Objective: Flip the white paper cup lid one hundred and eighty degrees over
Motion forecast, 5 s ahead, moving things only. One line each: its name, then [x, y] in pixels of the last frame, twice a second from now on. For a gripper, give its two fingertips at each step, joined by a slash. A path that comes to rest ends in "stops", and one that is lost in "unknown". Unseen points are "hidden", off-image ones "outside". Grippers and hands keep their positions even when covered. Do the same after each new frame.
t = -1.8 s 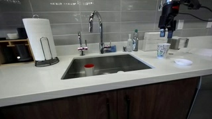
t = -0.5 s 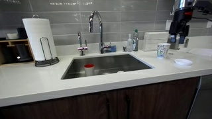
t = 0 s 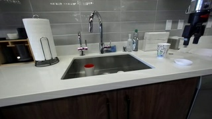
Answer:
gripper: [194, 44]/[186, 46] [197, 46]/[189, 47] [194, 46]/[185, 48] [192, 52]/[183, 54] [188, 56]/[180, 58] [187, 59]/[180, 61] [186, 60]/[180, 63] [184, 60]/[178, 62] [184, 60]/[178, 62] [184, 61]/[178, 63] [186, 60]/[180, 62]

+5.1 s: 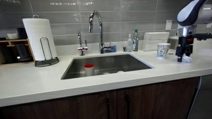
white cup lid: [185, 59] [186, 57] [185, 56] [184, 56] [184, 55] [180, 53] [177, 50] [176, 54] [175, 58] [174, 61] [174, 61]
gripper: [186, 60]/[180, 62] [186, 60]/[181, 62] [184, 60]/[182, 61] [183, 58]/[181, 58] [182, 56]/[182, 56] [179, 54]/[179, 54] [177, 51]/[177, 50] [176, 55]/[176, 54] [175, 59]/[174, 54] [179, 59]/[176, 53] [186, 55]/[181, 53]

